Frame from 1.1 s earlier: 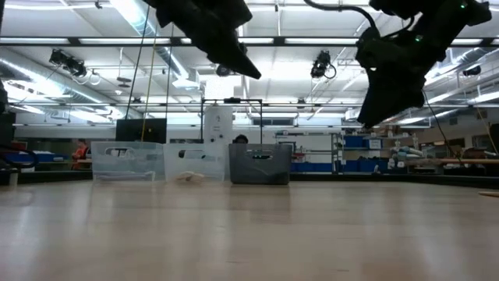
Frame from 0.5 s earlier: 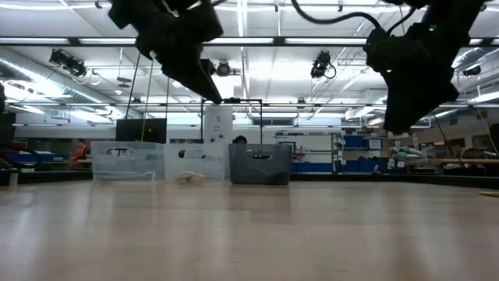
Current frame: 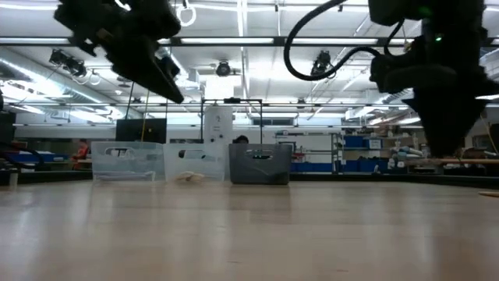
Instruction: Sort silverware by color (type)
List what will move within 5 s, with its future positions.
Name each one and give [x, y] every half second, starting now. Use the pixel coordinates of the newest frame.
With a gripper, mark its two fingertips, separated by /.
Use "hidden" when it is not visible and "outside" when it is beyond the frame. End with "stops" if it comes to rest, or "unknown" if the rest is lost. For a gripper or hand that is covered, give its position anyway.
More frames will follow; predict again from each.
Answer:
wooden spoon: [492, 194] [492, 194] [489, 195] [485, 195] [482, 196] [471, 183] [443, 174] [348, 148] [286, 122] [242, 104] [213, 101]
robot's left gripper: [186, 100]/[179, 96] [155, 91]/[147, 86] [142, 88]/[132, 84] [121, 85]/[108, 79] [107, 79]/[90, 73] [107, 78]/[90, 72] [108, 78]/[92, 71] [108, 92]/[93, 88] [110, 95]/[96, 93] [127, 86]/[117, 85] [145, 75]/[140, 76]
robot's right gripper: [434, 157]/[447, 155] outside outside outside outside outside [463, 183]/[464, 183] [342, 153]/[343, 154] [268, 124]/[269, 125] [240, 99]/[241, 100] [208, 91]/[208, 92]

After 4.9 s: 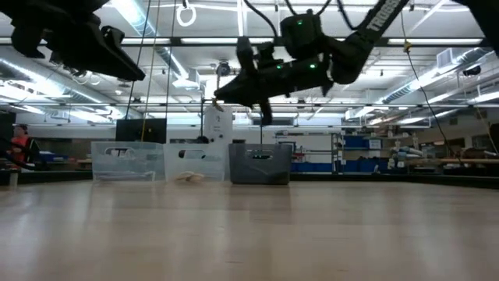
wooden spoon: [217, 98] [197, 111] [203, 126] [208, 140] [203, 152] [198, 164] [193, 176] stops
robot's left gripper: [143, 78]/[137, 78] [145, 80]/[143, 83] [146, 79]/[143, 82] [146, 79]/[143, 82] [142, 70]/[138, 72] [132, 32]/[126, 28] [128, 40]/[125, 35] [125, 52]/[119, 45] [123, 59]/[115, 52] stops
robot's right gripper: [217, 94]/[217, 95] [195, 107]/[196, 107] [208, 127]/[208, 127] [205, 131]/[208, 134] [201, 101]/[206, 107] [248, 64]/[251, 71] [307, 60]/[309, 67] [349, 73]/[351, 81] [349, 82]/[351, 91] [346, 103]/[349, 108] [346, 104]/[349, 109]

